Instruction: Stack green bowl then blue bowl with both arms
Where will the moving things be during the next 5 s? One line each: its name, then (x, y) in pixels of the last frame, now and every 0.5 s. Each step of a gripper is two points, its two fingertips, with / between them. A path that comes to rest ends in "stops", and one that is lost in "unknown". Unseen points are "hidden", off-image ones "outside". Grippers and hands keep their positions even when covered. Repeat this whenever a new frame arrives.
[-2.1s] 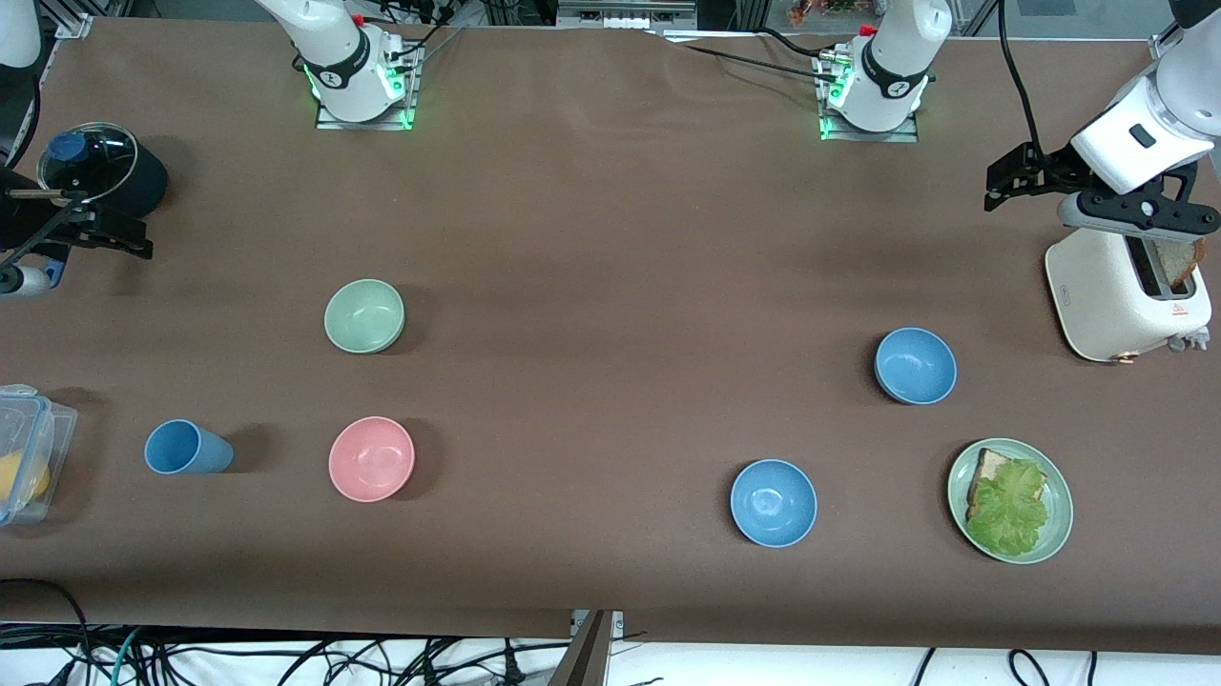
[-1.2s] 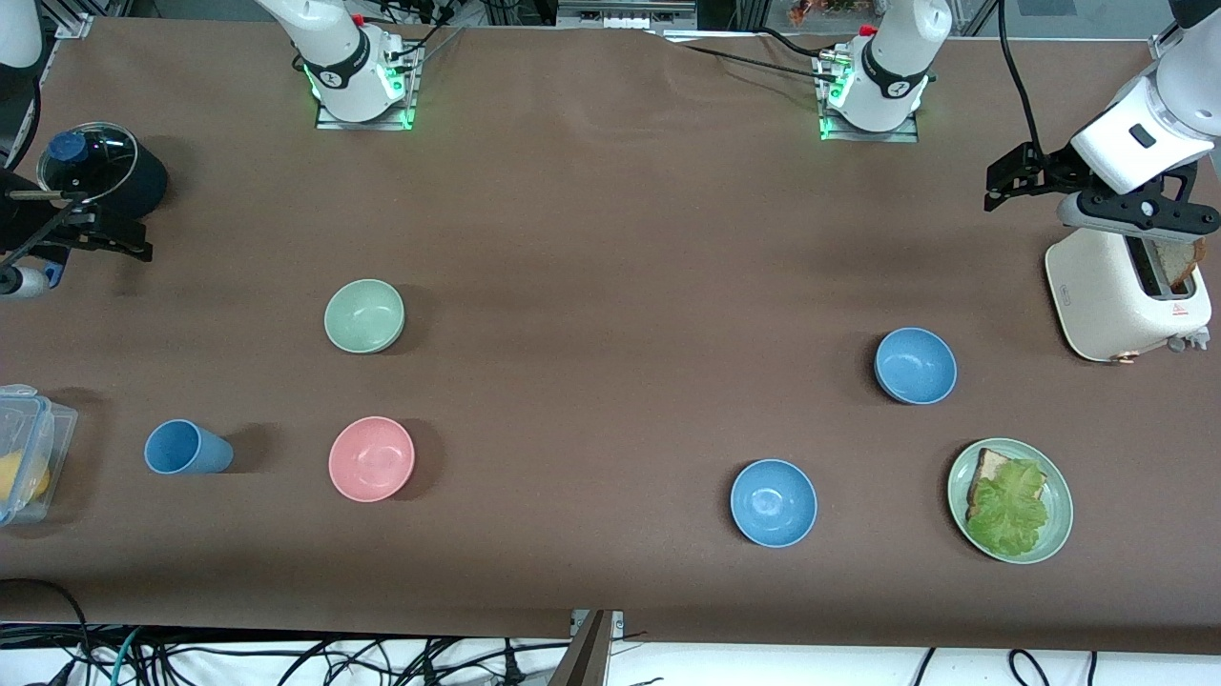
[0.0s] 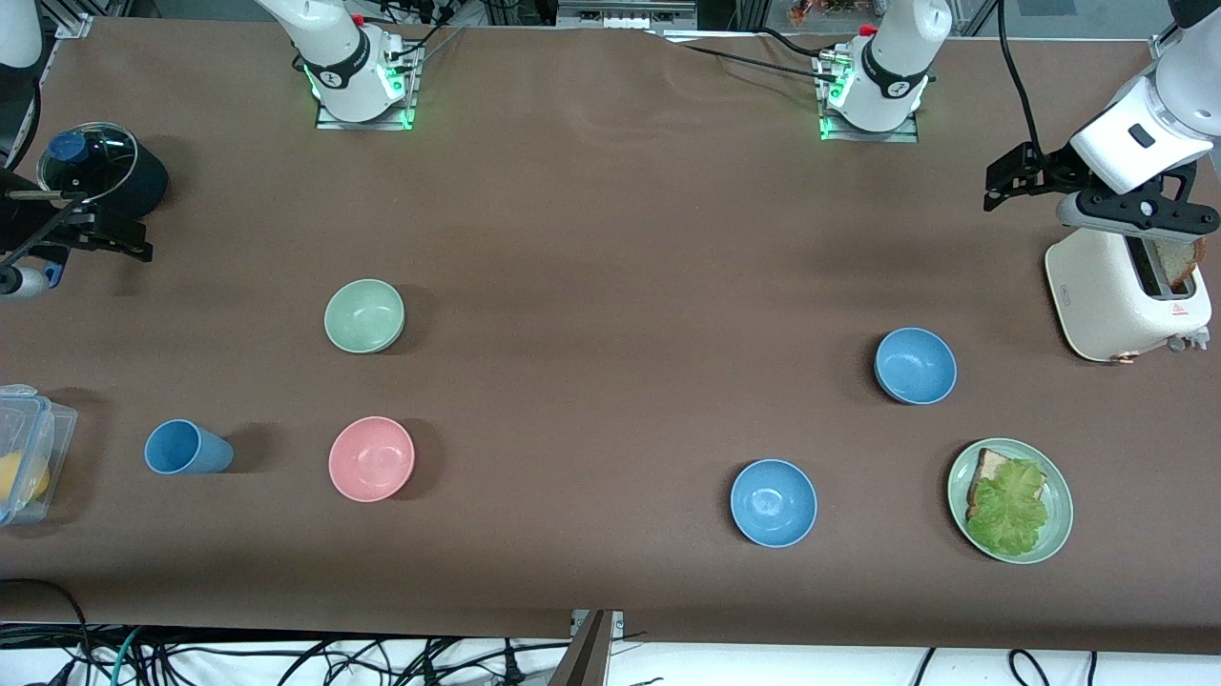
robot's right gripper: (69, 257)/(147, 255) (69, 257)/(147, 255) (69, 257)/(147, 255) (73, 260)/(150, 258) (97, 275)/(169, 272) (144, 297)/(208, 294) (213, 332)/(267, 334) (273, 337)/(318, 342) (302, 325)/(345, 330) (318, 321)/(351, 325) (339, 324)/(343, 325)

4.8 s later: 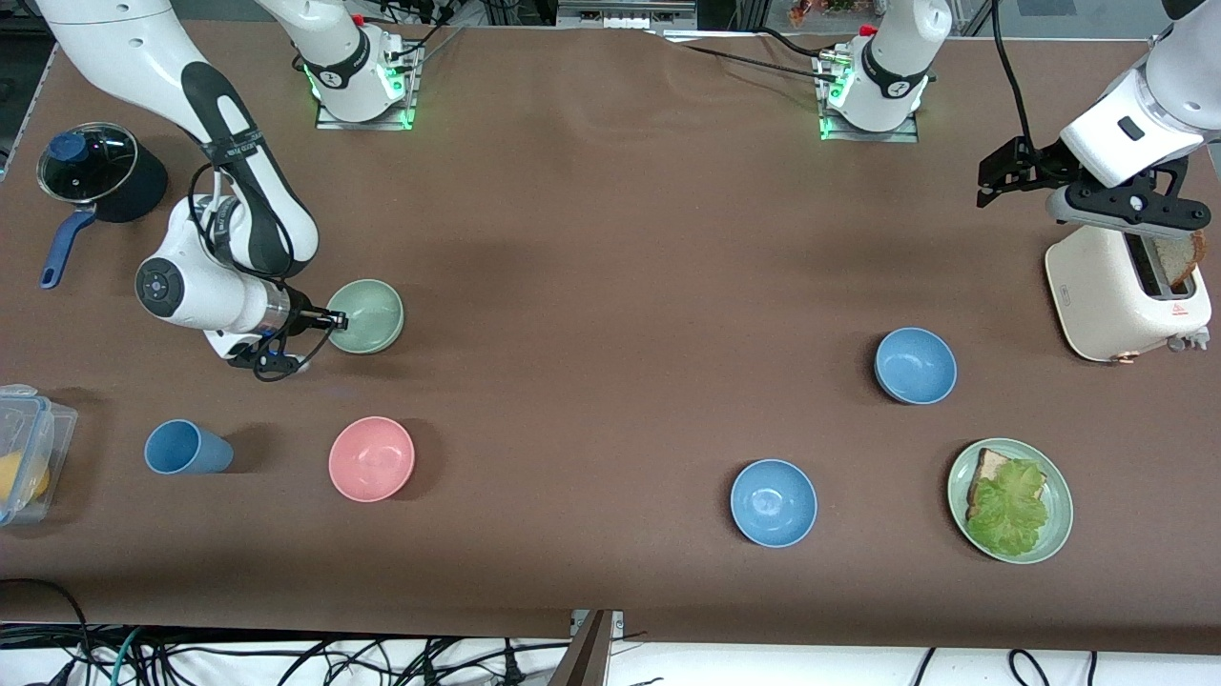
green bowl: (364, 316) (391, 338) (494, 346) (607, 341) (650, 325) stops
robot's left gripper: (983, 200)/(1056, 215) (997, 201)/(1072, 214) (1010, 217)/(1088, 230) (1009, 217)/(1086, 229) (1012, 218)/(1089, 230) (1024, 225)/(1102, 236) (1036, 251)/(1113, 259) (1004, 335)/(1069, 340) (952, 349)/(1007, 354) (925, 357)/(975, 360) (930, 361)/(955, 363)
robot's right gripper: (334, 323)/(345, 324) (351, 337)/(353, 338) (471, 336)/(474, 337) (575, 332)/(578, 333) (620, 316)/(623, 317) (627, 312)/(632, 313) (602, 321)/(640, 330) (428, 342)/(483, 343) (239, 356)/(294, 350) (129, 343)/(190, 342) (44, 318)/(120, 320)

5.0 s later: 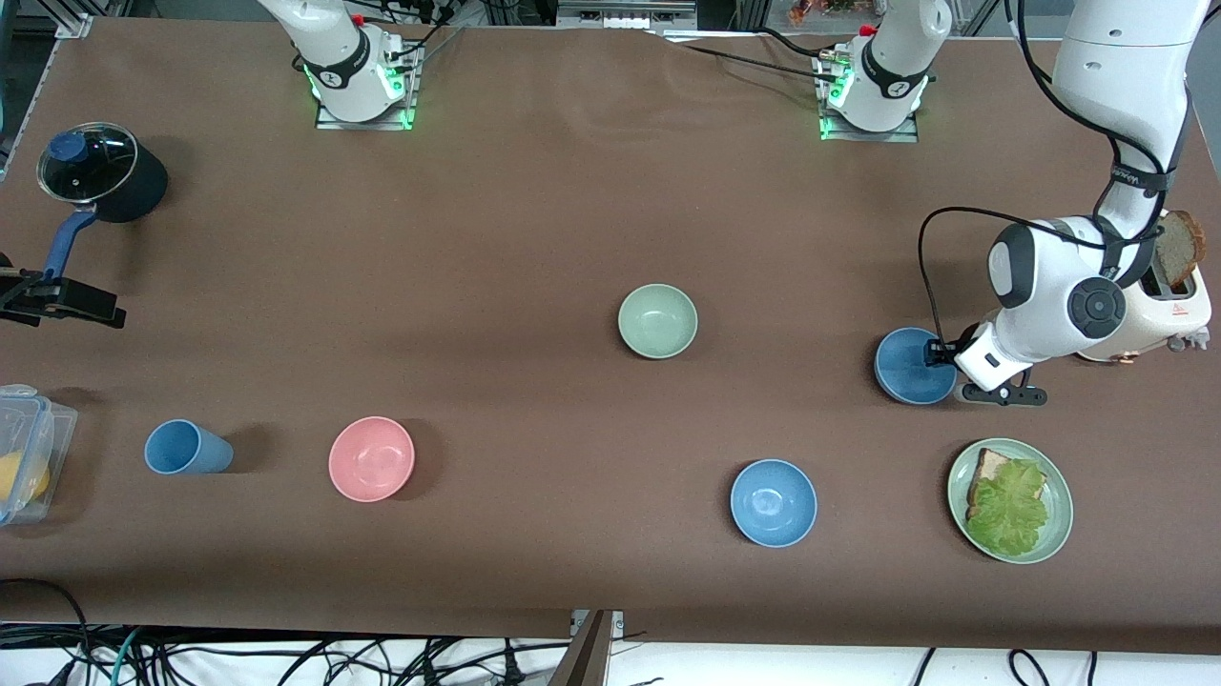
blue bowl: (916, 366) (901, 350) (864, 334) (759, 319) (653, 305) (649, 311) (655, 313) stops
robot's left gripper: (929, 361)/(957, 363) (947, 364)/(950, 364) (889, 337)/(892, 338) (770, 310)/(773, 311) (688, 310)/(691, 310) (683, 318)/(685, 318) (689, 319)/(692, 320) (688, 328)/(713, 332) (757, 342)/(811, 344) (932, 264)/(998, 257) (1015, 254)/(1086, 243)
robot's right gripper: (44, 319)/(121, 320) (64, 296)/(141, 296) (81, 270)/(158, 270) (92, 264)/(166, 265) (106, 267)/(178, 266) stops

